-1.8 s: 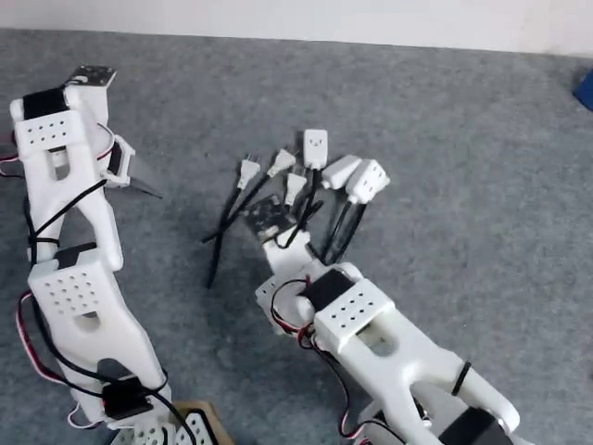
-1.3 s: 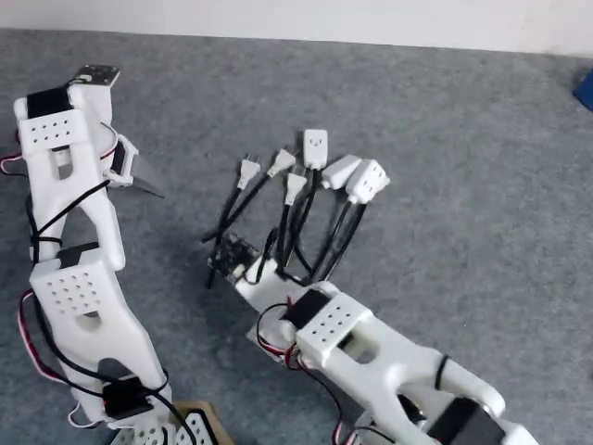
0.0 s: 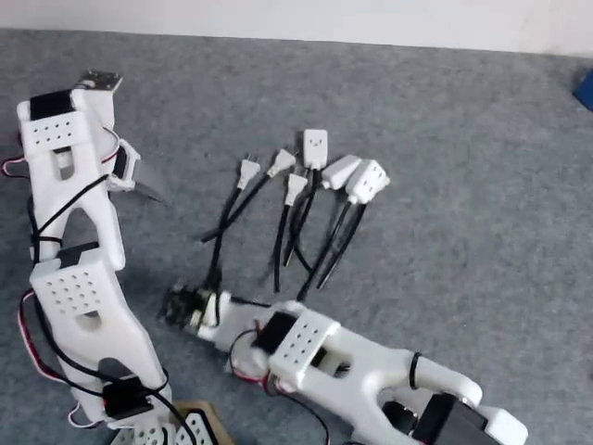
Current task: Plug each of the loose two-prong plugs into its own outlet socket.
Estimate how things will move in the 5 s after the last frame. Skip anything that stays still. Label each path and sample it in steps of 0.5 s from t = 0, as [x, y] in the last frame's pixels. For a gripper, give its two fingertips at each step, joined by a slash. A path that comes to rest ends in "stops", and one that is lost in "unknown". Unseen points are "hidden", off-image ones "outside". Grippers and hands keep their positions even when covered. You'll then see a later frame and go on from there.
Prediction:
white two-prong plug with black cord: [229, 211] [229, 211] [229, 211] [229, 211] [229, 211] [222, 210] [211, 196] [237, 209] hidden hidden [332, 305]
left gripper: [167, 204]/[102, 195] [168, 206]/[103, 197] [183, 200]/[120, 191] [238, 171]/[177, 171] [263, 174]/[216, 169] [254, 181]/[231, 172] [248, 165]/[234, 158] [301, 195]/[290, 185] [359, 280]/[357, 265] [322, 268]/[312, 256] [222, 193]/[193, 190]
right gripper: [245, 341]/[257, 313] [246, 341]/[261, 307] [271, 281]/[291, 256] [349, 236]/[377, 228] [391, 233]/[423, 232] [389, 236]/[422, 236] [414, 240]/[445, 243] [484, 274]/[511, 287] [492, 322]/[517, 340] [466, 324]/[493, 336] [417, 295]/[449, 294]

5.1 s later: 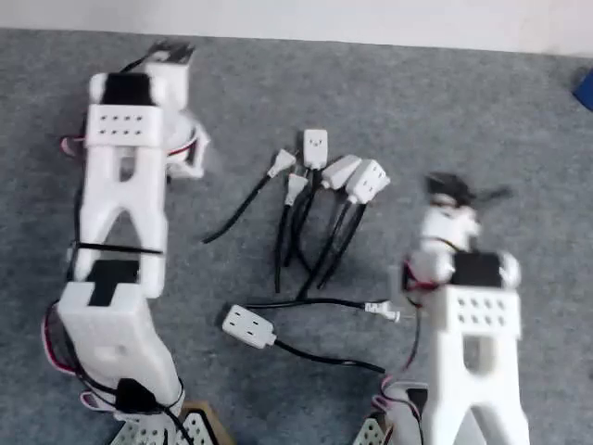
white two-prong plug with black cord: [332, 305] [332, 305] [332, 305] [332, 305] [332, 305] [335, 283] [340, 192] [337, 109] [304, 112] [256, 141] [228, 173]
white two-prong plug with black cord: [284, 225] [284, 225] [284, 225] [284, 225] [284, 225] [283, 222] [265, 185] [246, 148] stops
left gripper: [202, 178]/[169, 176] [217, 237]/[172, 232] [217, 236]/[172, 232] [216, 242]/[172, 235] [216, 243]/[172, 235] [216, 243]/[172, 235] [217, 231]/[172, 225] [230, 219]/[175, 212] [256, 241]/[184, 225] [267, 276]/[196, 253] [271, 278]/[201, 254]
right gripper: [408, 289]/[440, 286] [372, 320]/[380, 289] [373, 324]/[378, 295] [375, 321]/[378, 297] [376, 316]/[379, 301] [374, 307]/[381, 295] [358, 251]/[369, 244] [333, 194]/[349, 192] [299, 192]/[317, 189] [259, 203]/[275, 199] [237, 235]/[252, 228]

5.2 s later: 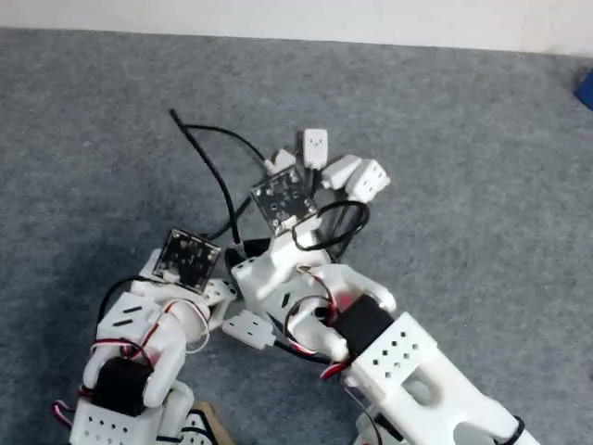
white two-prong plug with black cord: [219, 190] [241, 217] [252, 237] [225, 228] [191, 207] [191, 207] hidden hidden hidden [192, 215] [201, 223]
white two-prong plug with black cord: [246, 148] [246, 148] [246, 148] [246, 148] [246, 148] [246, 148] [245, 148] [242, 146] [241, 146] [250, 154] [261, 163]
left gripper: [271, 276]/[201, 252] [271, 276]/[201, 252] [271, 276]/[201, 252] [269, 272]/[198, 249] [262, 261]/[190, 243] [200, 233]/[130, 224] [136, 203]/[71, 216] [121, 197]/[60, 218] stops
right gripper: [230, 251]/[245, 244] [236, 262]/[250, 255] [244, 273]/[258, 264] [259, 275]/[271, 265] [269, 263]/[278, 255] [237, 248]/[249, 229] [210, 231]/[226, 205] [213, 229]/[226, 202] [219, 231]/[230, 204] [219, 227]/[235, 202] [229, 234]/[244, 211]

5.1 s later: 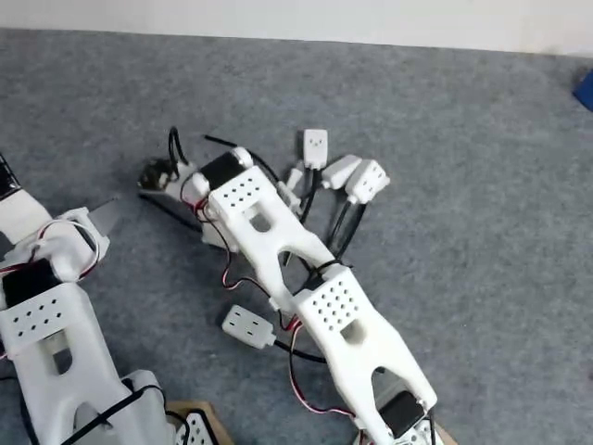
white two-prong plug with black cord: [204, 226] [201, 222] [202, 220] [206, 216] [208, 215] [208, 215] [208, 215] [208, 215] [212, 213] [214, 211] [219, 162]
left gripper: [121, 197]/[60, 218] [121, 197]/[60, 218] [121, 197]/[60, 218] [121, 198]/[60, 218] [121, 198]/[60, 218] [121, 198]/[60, 218] [121, 198]/[60, 218] [121, 199]/[60, 218] [121, 199]/[60, 218] [121, 199]/[60, 218] [159, 209]/[91, 215]
right gripper: [232, 236]/[246, 213] [227, 236]/[241, 213] [228, 235]/[241, 212] [231, 228]/[242, 205] [234, 226]/[244, 205] [237, 227]/[246, 205] [238, 226]/[247, 205] [240, 227]/[249, 207] [249, 225]/[255, 209] [252, 223]/[258, 209] [246, 197]/[258, 187]

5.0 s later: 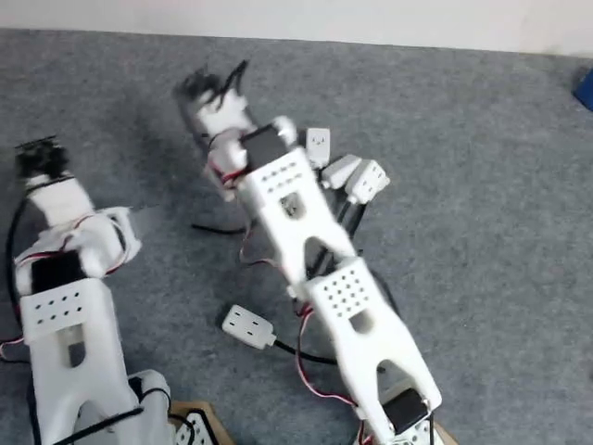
white two-prong plug with black cord: [219, 162] [247, 85] [254, 139] [258, 185] [257, 195] hidden hidden hidden [237, 301] [263, 274] [283, 265]
left gripper: [159, 209]/[91, 215] [221, 222]/[144, 209] [257, 263]/[186, 237] [286, 295]/[220, 260] [282, 296]/[216, 261] [274, 290]/[208, 257] [247, 272]/[178, 250] [198, 230]/[118, 235] [188, 222]/[107, 224] [152, 199]/[74, 211] [150, 197]/[73, 210]
right gripper: [246, 197]/[258, 187] [265, 158]/[278, 153] [263, 201]/[276, 196] [260, 241]/[274, 235] [256, 263]/[271, 256] [266, 275]/[279, 267] [265, 284]/[278, 276] [261, 313]/[271, 303] [257, 334]/[262, 321] [256, 303]/[269, 296] [269, 296]/[283, 294]

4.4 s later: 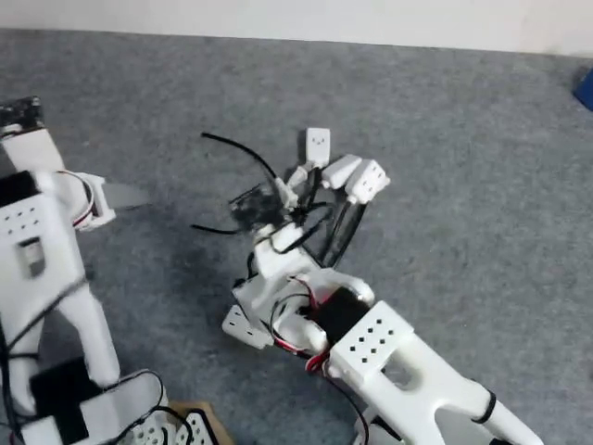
white two-prong plug with black cord: [259, 276] [279, 267] [288, 266] [253, 297] [211, 325] [198, 312] [199, 311] [202, 315] hidden hidden [437, 197]
left gripper: [153, 199]/[74, 211] [150, 198]/[73, 210] [148, 196]/[72, 209] [147, 196]/[72, 210] [141, 201]/[71, 216] [128, 198]/[60, 215] [123, 197]/[56, 215] [123, 197]/[56, 215] [125, 197]/[57, 214] [134, 200]/[66, 215] [171, 216]/[100, 222]
right gripper: [253, 304]/[266, 297] [266, 297]/[280, 294] [272, 297]/[287, 296] [252, 319]/[262, 313] [246, 334]/[243, 319] [236, 321]/[231, 307] [236, 321]/[231, 307] [237, 324]/[232, 309] [234, 318]/[235, 304] [253, 301]/[263, 290] [362, 254]/[376, 251]

